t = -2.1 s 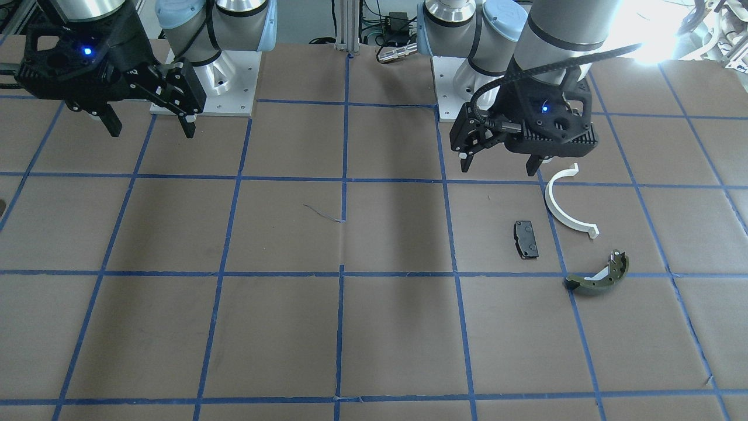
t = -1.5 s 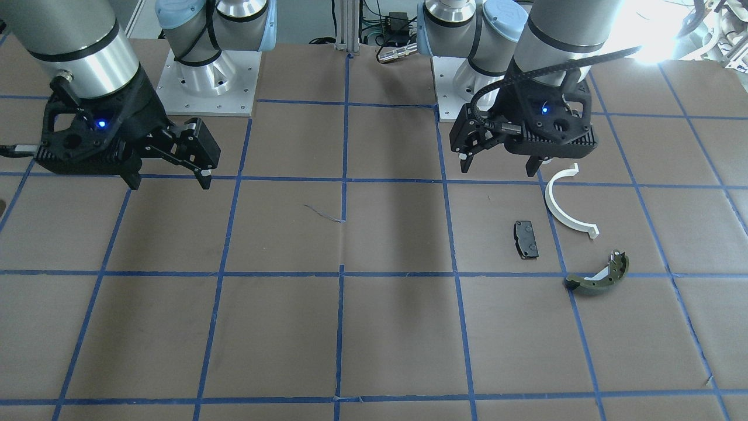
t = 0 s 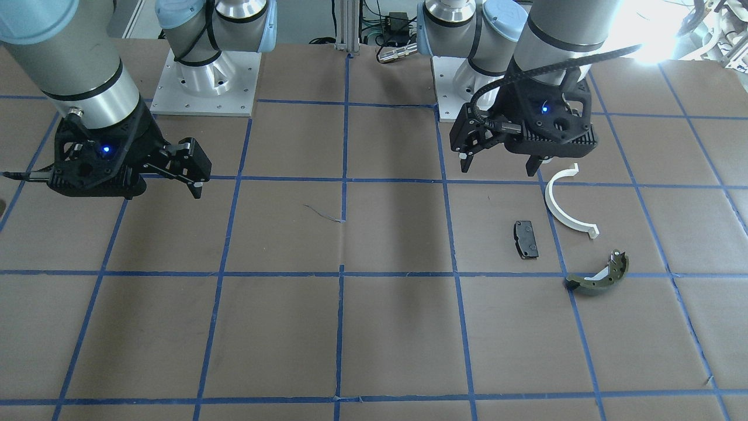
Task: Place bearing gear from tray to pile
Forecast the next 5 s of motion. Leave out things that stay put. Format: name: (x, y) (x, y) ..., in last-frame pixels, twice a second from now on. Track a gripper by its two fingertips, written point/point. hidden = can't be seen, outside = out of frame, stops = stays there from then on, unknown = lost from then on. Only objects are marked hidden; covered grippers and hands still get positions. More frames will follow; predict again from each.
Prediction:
robot's right gripper: (196, 193)/(134, 193) (196, 191)/(134, 191) (190, 193)/(128, 193) (88, 203)/(26, 199) outside outside outside outside outside outside outside

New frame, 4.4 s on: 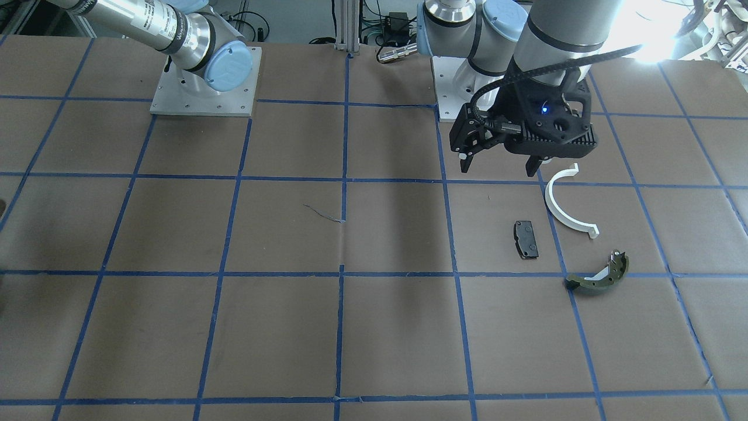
robot's right gripper: outside outside outside outside outside outside outside outside (14, 263)/(1, 264) (174, 267)/(161, 267) (283, 249)/(271, 249)

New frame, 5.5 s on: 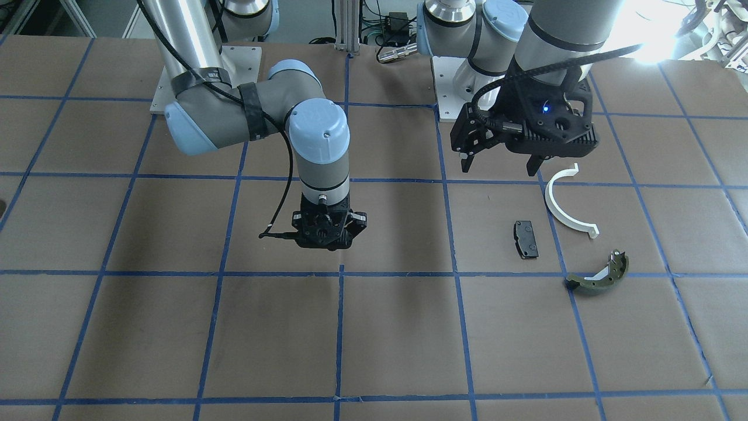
robot's left gripper: (525, 172)/(466, 169) (525, 172)/(466, 169) (525, 172)/(466, 169) (523, 176)/(463, 173) (496, 199)/(440, 198) (431, 239)/(381, 238) (392, 248)/(349, 247) (382, 254)/(341, 252) (375, 263)/(336, 262) (370, 265)/(337, 263) (358, 265)/(345, 264)
robot's right gripper: (336, 244)/(325, 244) (351, 250)/(340, 249) (356, 252)/(322, 251) (275, 257)/(226, 263) (129, 233)/(72, 233) (29, 213)/outside outside outside outside outside outside

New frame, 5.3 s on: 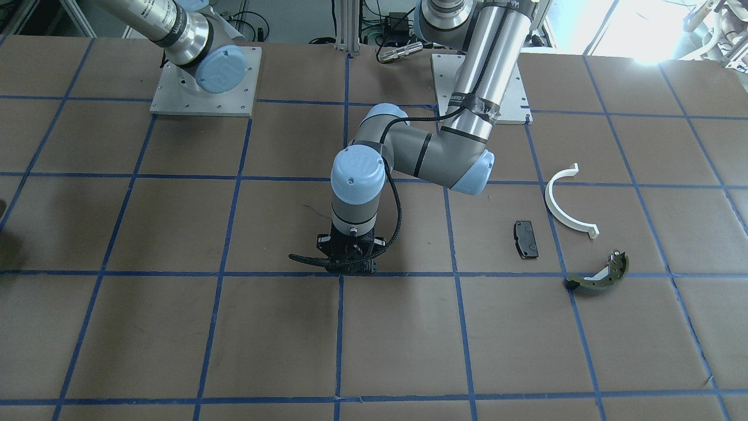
robot's left gripper: (357, 265)/(346, 264) (363, 268)/(352, 267) (437, 280)/(425, 279) (530, 279)/(518, 278) (587, 259)/(576, 258) (571, 249)/(561, 248) (565, 242)/(553, 240) (583, 242)/(546, 238) (589, 245)/(549, 241) (583, 249)/(542, 245) (529, 248)/(488, 246)
robot's right gripper: outside outside outside outside (1, 250)/outside (140, 270)/(126, 270) (272, 249)/(260, 248) (343, 227)/(332, 226) (366, 230)/(353, 230) (364, 240)/(328, 240) (272, 253)/(222, 252)

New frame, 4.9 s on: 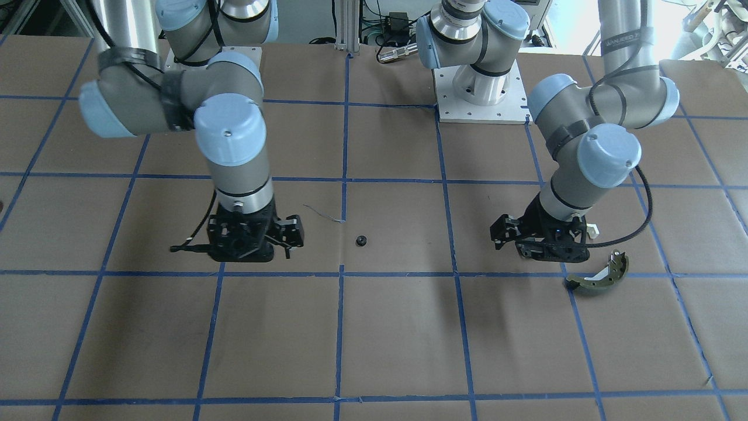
robot's left gripper: (541, 249)/(499, 246) (464, 237)/(423, 237) (409, 222)/(367, 219) (391, 226)/(350, 223) (386, 232)/(346, 229) (384, 233)/(345, 231) (379, 235)/(344, 235) (369, 241)/(349, 240) (365, 242)/(352, 242) (370, 245)/(358, 245) (415, 260)/(402, 259)
robot's right gripper: (289, 253)/(240, 253) (209, 223)/(149, 218) (224, 166)/(157, 166) (203, 168)/(138, 166) (187, 172)/(123, 169) (187, 166)/(123, 162) (189, 164)/(125, 161) stops

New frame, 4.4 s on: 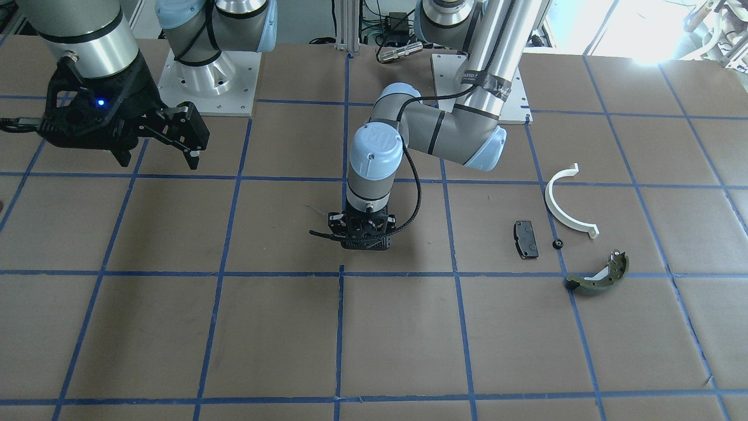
robot's left gripper: (366, 243)/(354, 243) (401, 257)/(388, 256) (473, 262)/(459, 260) (529, 250)/(516, 247) (556, 228)/(544, 225) (561, 225)/(548, 222) (575, 227)/(536, 219) (563, 225)/(518, 219) (530, 186)/(476, 180) (518, 159)/(461, 151) (519, 156)/(462, 148)

